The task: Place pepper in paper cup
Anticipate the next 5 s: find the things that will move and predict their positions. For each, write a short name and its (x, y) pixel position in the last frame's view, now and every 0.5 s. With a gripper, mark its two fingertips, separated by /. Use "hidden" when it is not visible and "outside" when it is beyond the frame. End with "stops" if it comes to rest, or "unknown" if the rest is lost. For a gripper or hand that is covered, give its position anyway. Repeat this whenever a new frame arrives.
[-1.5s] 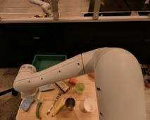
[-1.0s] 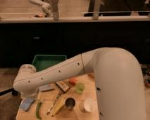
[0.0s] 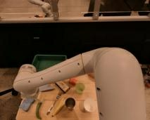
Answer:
robot's right gripper: (41, 102)/(20, 99) (41, 102)/(20, 99) (41, 102)/(21, 99) (41, 103)/(21, 101) (43, 104)/(24, 104) (46, 104)/(27, 104) (48, 104)/(30, 104) (48, 106)/(30, 106) (47, 106)/(29, 108) (46, 107)/(29, 108) (46, 107)/(30, 108)

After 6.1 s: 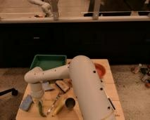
green chili pepper: (41, 109) (40, 107) (40, 105) (41, 103) (42, 100) (47, 96) (52, 93) (54, 92) (56, 91) (59, 90) (65, 89)
robot's right gripper: (39, 107)/(38, 107) (39, 106)/(38, 107) (39, 103)/(37, 103) (39, 100)/(37, 100) (40, 97)/(39, 97) (46, 92)/(45, 92) (52, 89)/(51, 88) (53, 88)/(52, 88) (53, 88)/(52, 87) (59, 85)/(58, 84) (68, 84)/(68, 83)

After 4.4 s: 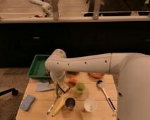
green chili pepper: (57, 90) (63, 89) (68, 89) (69, 89) (71, 89) (75, 90) (79, 92) (80, 92) (81, 91) (85, 92) (86, 93)
robot's right gripper: (57, 85)/(56, 85) (67, 84)/(66, 83) (70, 85)/(69, 84) (70, 84)/(69, 84) (72, 84)/(72, 84) (77, 86)/(76, 85) (81, 88)/(80, 87) (82, 87)/(81, 86) (84, 86)/(83, 85) (88, 87)/(87, 86) (88, 88)/(88, 88)

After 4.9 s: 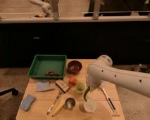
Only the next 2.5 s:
green chili pepper: (86, 93) (86, 93) (87, 93) (88, 95) (89, 98) (90, 100)
robot's right gripper: (89, 88)/(88, 88) (88, 88)/(88, 88) (89, 89)/(88, 88) (91, 90)/(90, 89) (92, 94)/(91, 93) (92, 95)/(91, 94)

